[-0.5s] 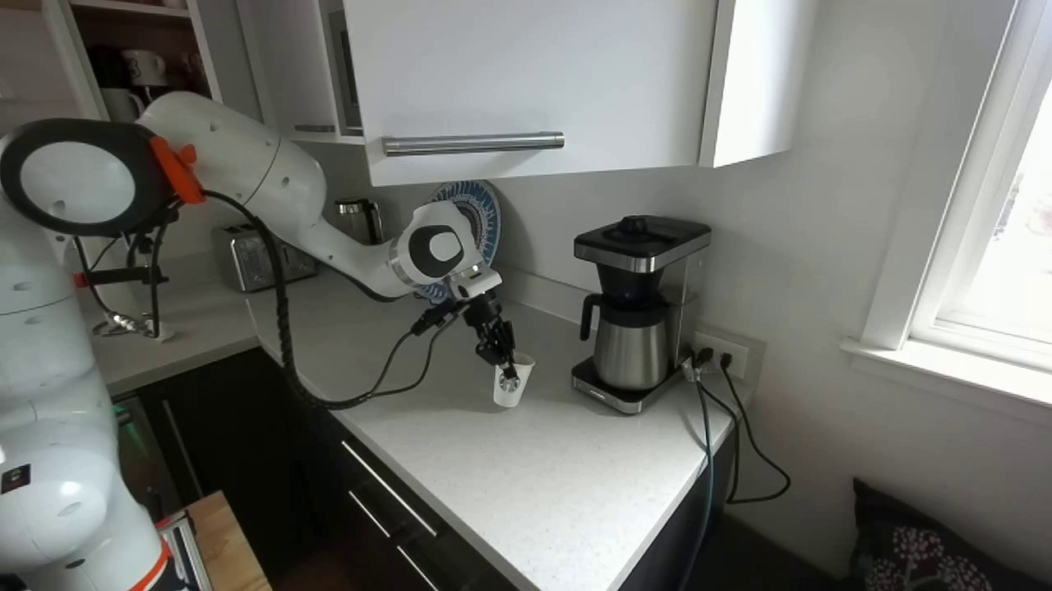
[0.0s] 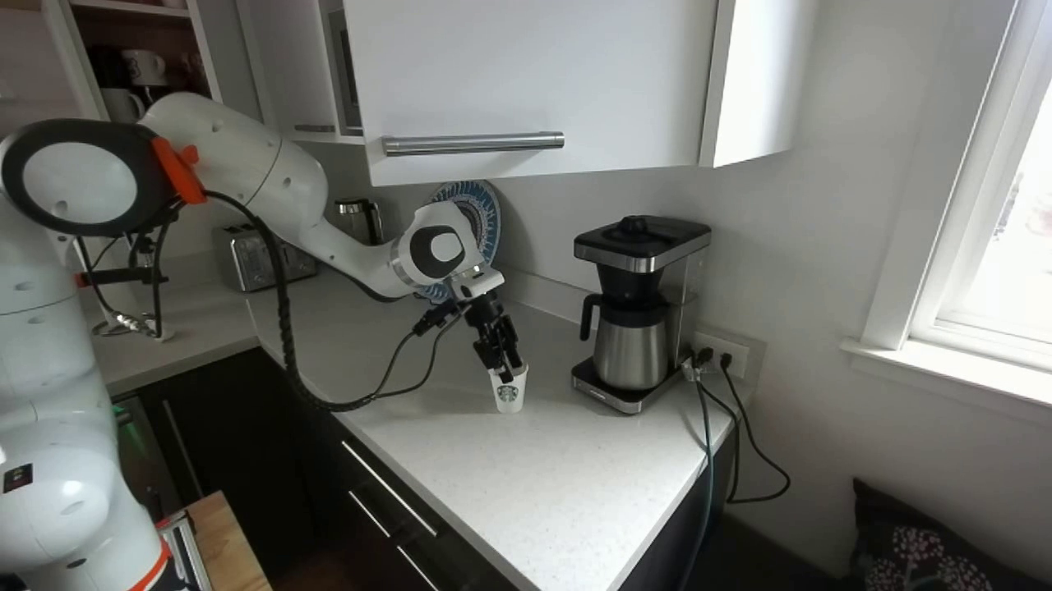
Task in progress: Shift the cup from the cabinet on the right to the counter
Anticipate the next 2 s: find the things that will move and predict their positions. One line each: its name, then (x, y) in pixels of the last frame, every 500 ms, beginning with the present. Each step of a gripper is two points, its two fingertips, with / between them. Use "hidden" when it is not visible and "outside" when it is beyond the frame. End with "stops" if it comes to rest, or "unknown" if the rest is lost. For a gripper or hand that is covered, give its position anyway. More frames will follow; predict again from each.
gripper: (510, 381)/(518, 368) (510, 354)/(516, 335) (496, 328)/(496, 312) (470, 309)/(470, 294) (450, 294)/(453, 280)

